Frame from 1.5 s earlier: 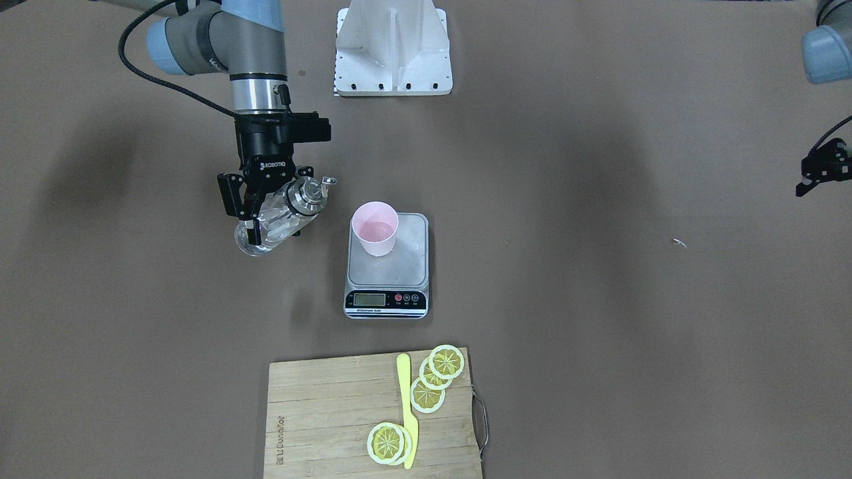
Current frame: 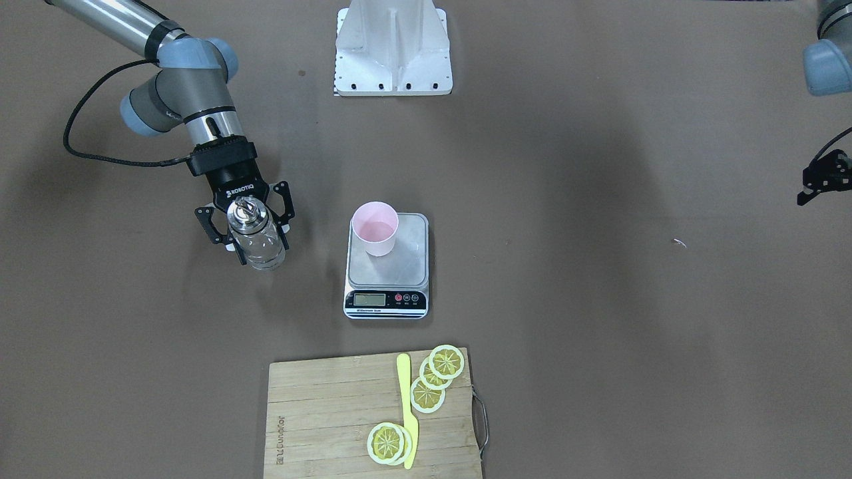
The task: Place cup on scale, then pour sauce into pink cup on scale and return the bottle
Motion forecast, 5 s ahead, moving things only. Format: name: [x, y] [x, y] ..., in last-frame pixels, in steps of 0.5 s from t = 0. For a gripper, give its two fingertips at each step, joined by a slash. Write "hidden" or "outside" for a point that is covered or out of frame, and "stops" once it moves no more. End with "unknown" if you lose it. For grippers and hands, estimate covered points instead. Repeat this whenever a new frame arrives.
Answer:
clear glass sauce bottle with metal spout: [256, 234] [240, 235] [224, 237] [220, 238] [220, 240] stops
robot's right gripper: [284, 250]/[247, 263] [273, 242]/[236, 257] [255, 248]/[219, 262] [248, 255]/[213, 268] [248, 256]/[212, 268] [250, 256]/[215, 268] [250, 257]/[215, 269] [251, 258]/[216, 270] [255, 253]/[210, 269] [254, 250]/[204, 267] [245, 242]/[195, 258]

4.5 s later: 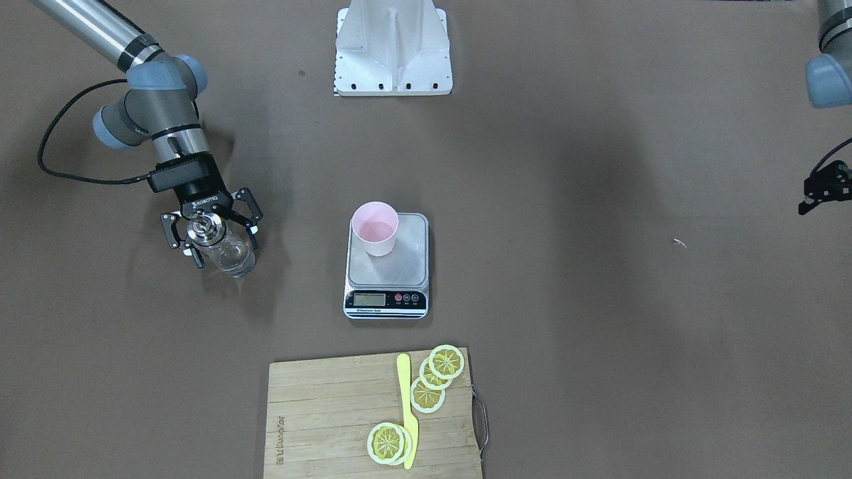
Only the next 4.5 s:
robot's left gripper: outside/[803, 212] outside/[803, 212] outside/[803, 212] outside/[803, 212] outside/[803, 211] outside/[804, 210] outside/[822, 200] outside outside outside
robot's right gripper: [254, 250]/[204, 267] [245, 242]/[195, 258] [236, 217]/[187, 234] [189, 200]/[138, 215] [112, 222]/[55, 236] [11, 270]/outside outside outside outside outside

